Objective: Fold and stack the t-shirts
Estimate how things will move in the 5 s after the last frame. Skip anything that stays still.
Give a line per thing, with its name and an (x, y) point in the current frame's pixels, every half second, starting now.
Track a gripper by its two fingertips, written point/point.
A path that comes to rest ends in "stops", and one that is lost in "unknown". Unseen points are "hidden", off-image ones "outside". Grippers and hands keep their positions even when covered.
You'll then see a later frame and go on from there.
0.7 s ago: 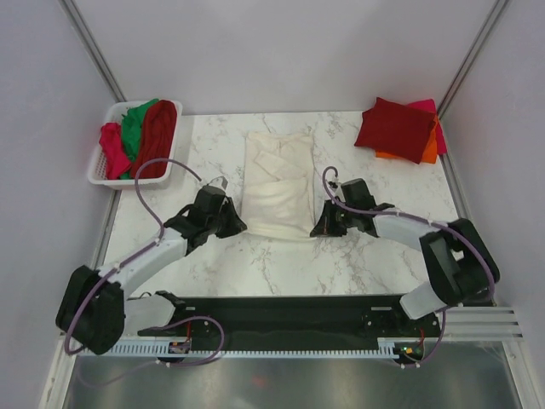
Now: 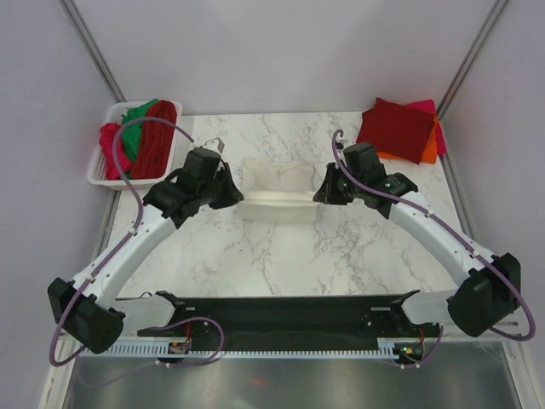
cream t-shirt: (278, 190) (278, 189) (278, 187) (278, 187) (279, 188) (281, 190) (280, 190) (285, 191) (290, 194) (290, 194) (276, 202)
robot's left gripper: (241, 197)/(241, 197) (246, 161)/(248, 160) (232, 151)/(255, 142) (271, 167)/(290, 162) (284, 187)/(301, 183) (280, 184)/(299, 181) (274, 159)/(296, 159) (255, 218)/(274, 215) (238, 222)/(261, 220) (215, 200)/(243, 200) (200, 226)/(229, 227)
robot's right gripper: (316, 198)/(316, 198) (315, 168)/(315, 168) (313, 145)/(338, 152) (304, 197)/(304, 197) (291, 198)/(291, 198) (310, 223)/(310, 223) (301, 174)/(305, 175) (307, 197)/(309, 198) (315, 187)/(335, 194) (316, 171)/(334, 179) (290, 177)/(296, 179)

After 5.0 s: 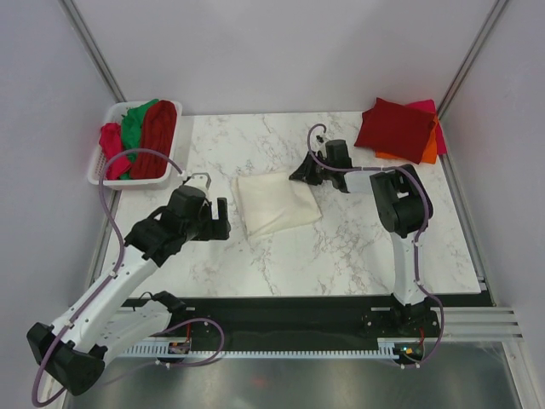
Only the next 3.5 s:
cream t-shirt: (275, 203) (293, 198) (343, 141) (394, 116) (399, 128) stops
robot's left gripper: (200, 226)/(229, 226) (192, 225)/(221, 225) (191, 226)/(220, 226) (193, 227)/(221, 227) (193, 227)/(221, 227) (192, 227)/(221, 226) (189, 225)/(219, 225) (185, 225)/(216, 224)
robot's right gripper: (291, 179)/(294, 180) (309, 170)/(309, 170) (347, 111)/(347, 111) (424, 93)/(428, 98) (426, 117)/(441, 133) (470, 91)/(492, 113) (325, 164)/(352, 165) (351, 188)/(380, 192)

